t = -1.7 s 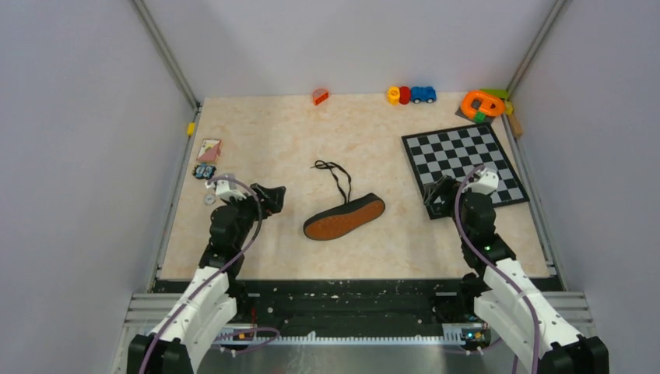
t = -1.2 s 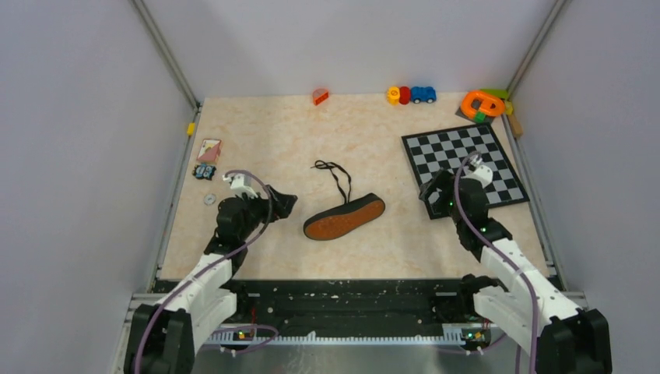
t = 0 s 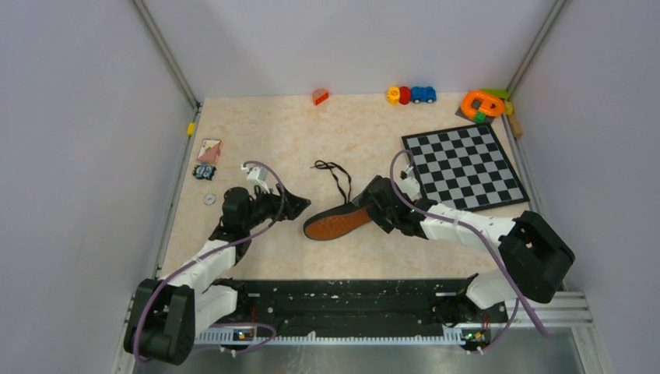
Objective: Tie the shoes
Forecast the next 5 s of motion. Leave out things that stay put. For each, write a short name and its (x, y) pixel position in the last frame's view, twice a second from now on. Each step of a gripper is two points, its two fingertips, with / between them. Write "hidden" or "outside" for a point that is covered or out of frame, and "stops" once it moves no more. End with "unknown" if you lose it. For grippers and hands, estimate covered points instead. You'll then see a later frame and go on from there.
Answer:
black shoe with brown sole: (344, 217) (351, 222) (356, 231) (358, 243) (358, 242) (359, 241) (360, 238) (360, 238) (357, 219) (354, 197) (354, 192)
black shoelace: (335, 176) (336, 183) (338, 194) (339, 209) (339, 209) (337, 209) (334, 210) (334, 210) (328, 204) (323, 197) (323, 196)
robot's left gripper: (294, 199)/(309, 200) (297, 201)/(312, 202) (316, 204)/(330, 209) (319, 208)/(334, 214) (318, 206)/(333, 212) (312, 201)/(327, 207) (304, 196)/(321, 200) (304, 197)/(321, 201) (301, 197)/(318, 200) (292, 204)/(311, 204) (292, 195)/(308, 193)
robot's right gripper: (355, 200)/(373, 217) (362, 208)/(369, 216) (392, 230)/(399, 237) (382, 226)/(398, 233) (377, 220)/(393, 227) (381, 210)/(381, 210) (368, 198)/(374, 199) (373, 196)/(376, 196) (365, 180)/(365, 180) (360, 152)/(370, 152) (333, 180)/(346, 176)

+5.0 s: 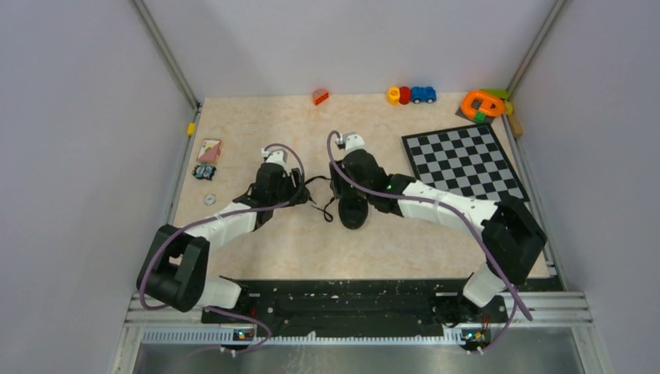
black shoelace: (323, 196) (323, 196) (326, 189) (343, 183) (354, 181) (354, 182) (354, 182) (353, 182) (359, 182) (370, 183) (376, 184)
robot's left gripper: (292, 194)/(308, 191) (278, 198)/(293, 193) (279, 196)/(294, 192) (294, 198)/(307, 197) (294, 185)/(309, 186) (295, 190)/(307, 191) (304, 187)/(304, 187) (303, 183)/(303, 183) (331, 186)/(331, 186) (365, 190)/(365, 190) (374, 181)/(380, 183)
robot's right gripper: (332, 184)/(345, 180) (321, 212)/(333, 208) (327, 208)/(327, 208) (385, 169)/(385, 169) (394, 185)/(394, 185) (394, 189)/(394, 189) (393, 191)/(393, 191) (388, 189)/(388, 189) (382, 186)/(382, 186) (383, 180)/(383, 180) (386, 177)/(386, 177)

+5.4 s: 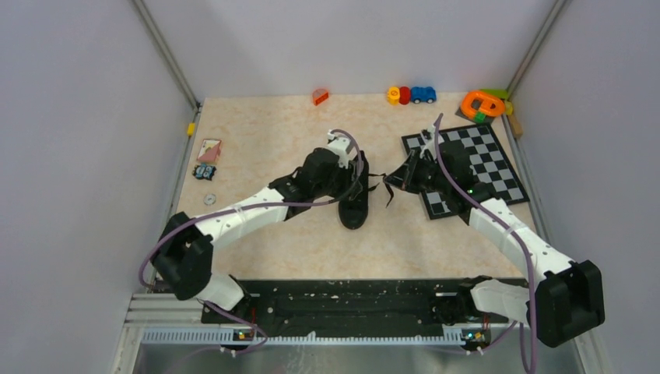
black shoelace: (374, 184) (373, 186) (373, 186) (373, 186) (372, 187) (370, 188) (362, 191) stops
robot's left gripper: (351, 184)/(361, 187) (331, 190)/(342, 197) (335, 190)/(343, 200) (340, 190)/(344, 197) (343, 197)/(346, 201) (346, 193)/(346, 193) (351, 185)/(351, 185) (355, 186)/(355, 186) (357, 188)/(358, 188) (352, 188)/(357, 192) (338, 179)/(342, 181)
robot's right gripper: (386, 179)/(386, 179) (380, 184)/(380, 184) (380, 185)/(380, 185) (379, 186)/(379, 186) (379, 187)/(379, 187) (376, 189)/(376, 189) (361, 190)/(361, 190) (355, 185)/(355, 185) (351, 179)/(351, 179) stops

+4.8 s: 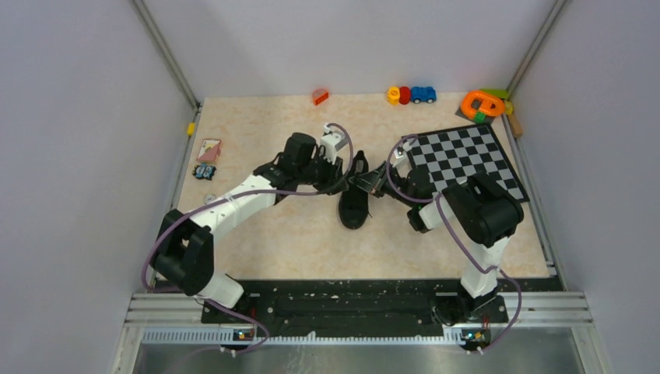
robot's left gripper: (344, 184)/(347, 186) (340, 181)/(345, 183) (345, 180)/(350, 182) (350, 180)/(354, 182) (348, 186)/(353, 187) (348, 182)/(353, 184) (352, 183)/(352, 183) (343, 178)/(343, 178) (340, 172)/(340, 172) stops
robot's right gripper: (350, 179)/(350, 179) (350, 178)/(350, 178) (350, 177)/(350, 177) (350, 177)/(350, 177) (350, 176)/(350, 176) (350, 176)/(350, 176) (350, 175)/(350, 175) (356, 176)/(358, 176) (371, 183)/(375, 184) (364, 183)/(372, 179) (361, 186)/(368, 181)

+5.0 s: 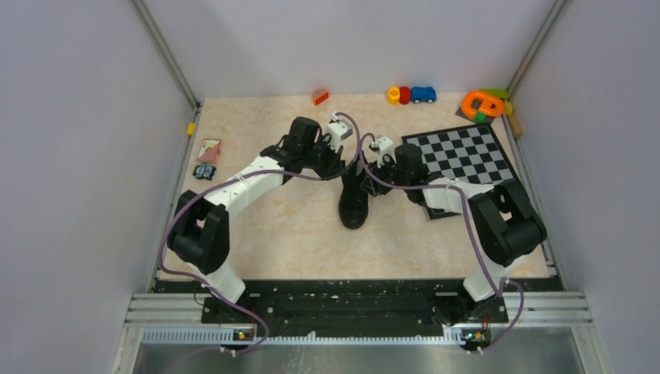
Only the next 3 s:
black shoelace: (354, 181) (351, 177) (347, 177) (348, 178) (356, 179) (361, 182) (364, 191)
robot's left gripper: (342, 170)/(342, 170) (340, 161)/(340, 161) (324, 159)/(324, 159) (296, 172)/(296, 172) (286, 164)/(286, 164) (297, 174)/(298, 174) (305, 177)/(311, 182)
robot's right gripper: (361, 186)/(368, 182) (366, 183)/(366, 183) (394, 167)/(394, 167) (415, 180)/(415, 180) (439, 190)/(439, 190) (440, 191)/(442, 192) (392, 180)/(404, 177)

